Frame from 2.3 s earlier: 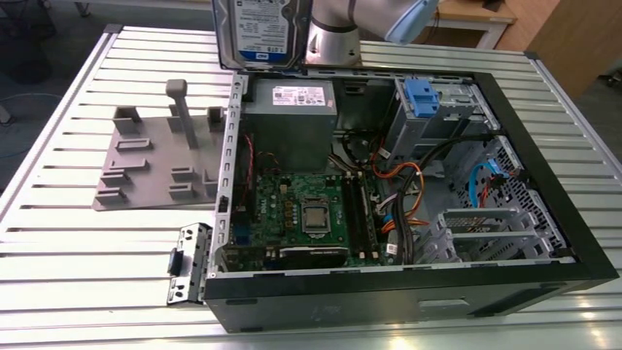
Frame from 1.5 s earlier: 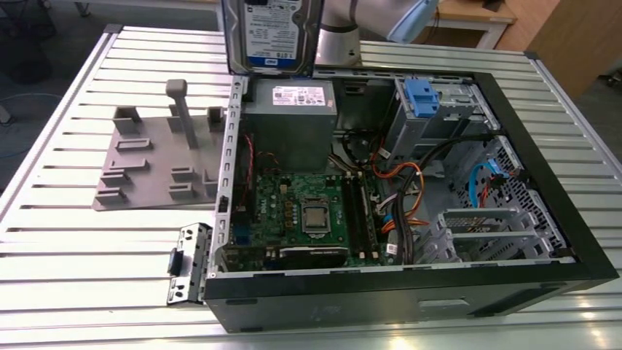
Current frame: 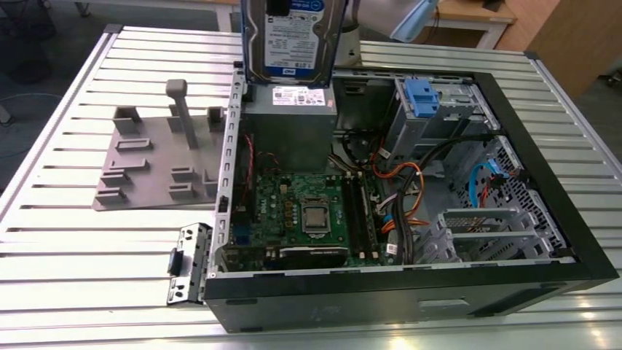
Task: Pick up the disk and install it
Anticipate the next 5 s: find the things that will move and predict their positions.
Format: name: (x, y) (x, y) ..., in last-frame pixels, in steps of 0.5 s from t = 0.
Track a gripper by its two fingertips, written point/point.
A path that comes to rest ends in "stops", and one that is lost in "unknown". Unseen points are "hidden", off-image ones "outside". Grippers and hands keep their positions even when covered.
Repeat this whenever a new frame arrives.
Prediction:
hard disk in blue caddy: (294, 26) (301, 29) (309, 32) (318, 34) (326, 36) (335, 39) (343, 41) (351, 43) (359, 45) (367, 47) (375, 49)
gripper: outside/(278, 12) outside/(286, 15) (294, 3)/(294, 18) (302, 6)/(303, 21) (311, 8)/(312, 24) (319, 11)/(320, 27) (327, 14)/(329, 30) (335, 17)/(337, 32) (342, 19)/(344, 35) (350, 22)/(352, 38) (357, 24)/(360, 40)

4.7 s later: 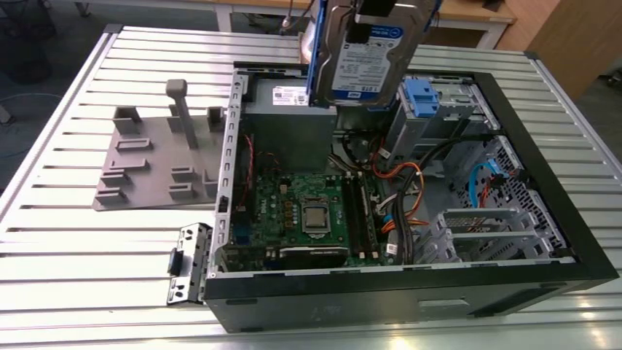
hard disk in blue caddy: (370, 48) (378, 50) (386, 52) (394, 54) (401, 56) (408, 58) (415, 60) (422, 61) (429, 63) (437, 65) (444, 67)
gripper: (353, 22)/(356, 39) (360, 25)/(363, 41) (368, 27)/(371, 44) (375, 30)/(379, 46) (382, 32)/(386, 49) (389, 34)/(393, 51) (395, 37)/(400, 53) (402, 39)/(407, 56) (409, 41)/(415, 58) (417, 43)/(422, 60) (426, 46)/(431, 63)

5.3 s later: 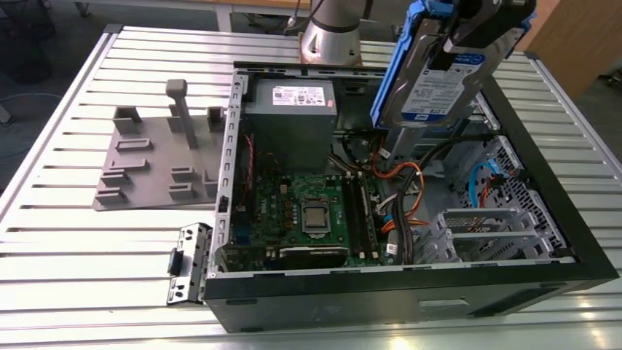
hard disk in blue caddy: (449, 68) (455, 77) (459, 85) (464, 93) (467, 99) (471, 104) (474, 108) (478, 113) (481, 117) (484, 122) (487, 126)
gripper: (431, 48)/(437, 65) (436, 58)/(443, 76) (442, 67)/(449, 87) (446, 75)/(453, 95) (449, 80)/(457, 101) (452, 84)/(459, 105) (454, 88)/(462, 110) (457, 93)/(466, 115) (460, 97)/(469, 120) (463, 101)/(472, 124) (466, 105)/(475, 128)

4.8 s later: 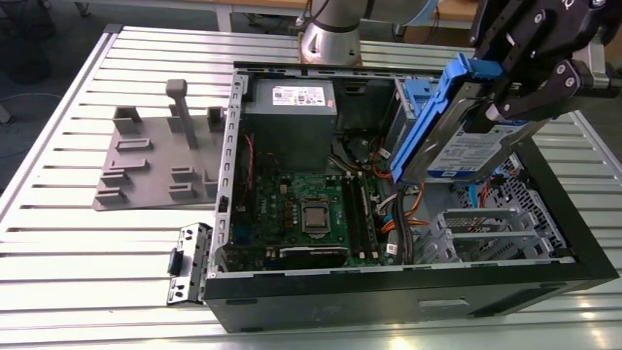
hard disk in blue caddy: (486, 124) (490, 129) (494, 135) (498, 143) (503, 151) (510, 159) (526, 165) (541, 170) (554, 174) (565, 178) (566, 178)
gripper: (465, 103)/(474, 126) (468, 108)/(477, 131) (471, 113)/(480, 137) (476, 123)/(486, 148) (481, 133)/(491, 159) (490, 139)/(501, 166) (509, 143)/(520, 170) (526, 148)/(538, 175) (542, 153)/(554, 180) (549, 156)/(561, 182) (550, 156)/(562, 182)

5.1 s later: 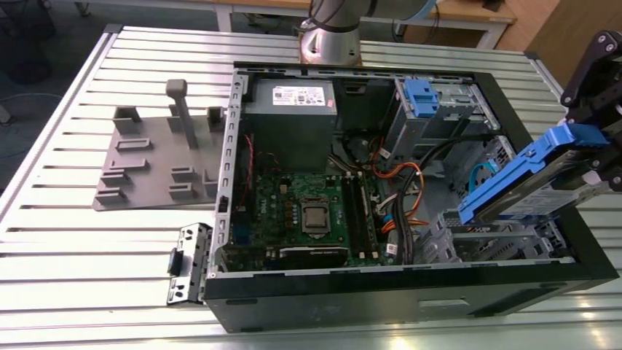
hard disk in blue caddy: (567, 178) (567, 179) (565, 180) (559, 182) (552, 184) (545, 186) (540, 188) (536, 189) (531, 193) (522, 199) (501, 214)
gripper: (550, 156)/(562, 182) (550, 156)/(562, 182) (547, 159)/(560, 185) (544, 162)/(556, 188) (536, 165)/(548, 190) (531, 168)/(542, 193) (527, 169)/(538, 194) (525, 169)/(534, 193) (519, 174)/(529, 198) (514, 179)/(523, 203) (510, 182)/(519, 206)

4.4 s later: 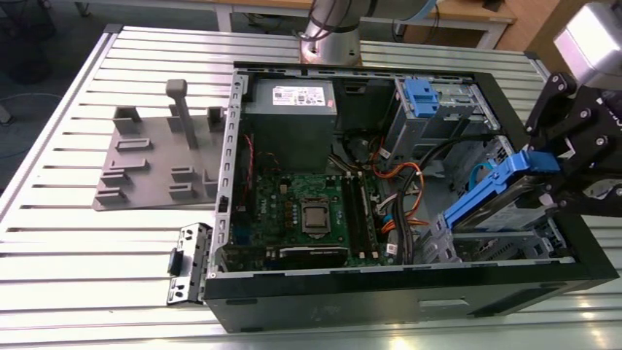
hard disk in blue caddy: (526, 196) (505, 211) (485, 226) (468, 237) stops
gripper: (515, 178)/(524, 202) (510, 182)/(519, 206) (510, 183)/(519, 206) (510, 180)/(520, 209) (509, 178)/(522, 212) (511, 186)/(518, 204) (514, 194)/(515, 196) (515, 195)/(515, 195) (515, 195)/(515, 195) (517, 198)/(517, 198) (526, 202)/(526, 203)

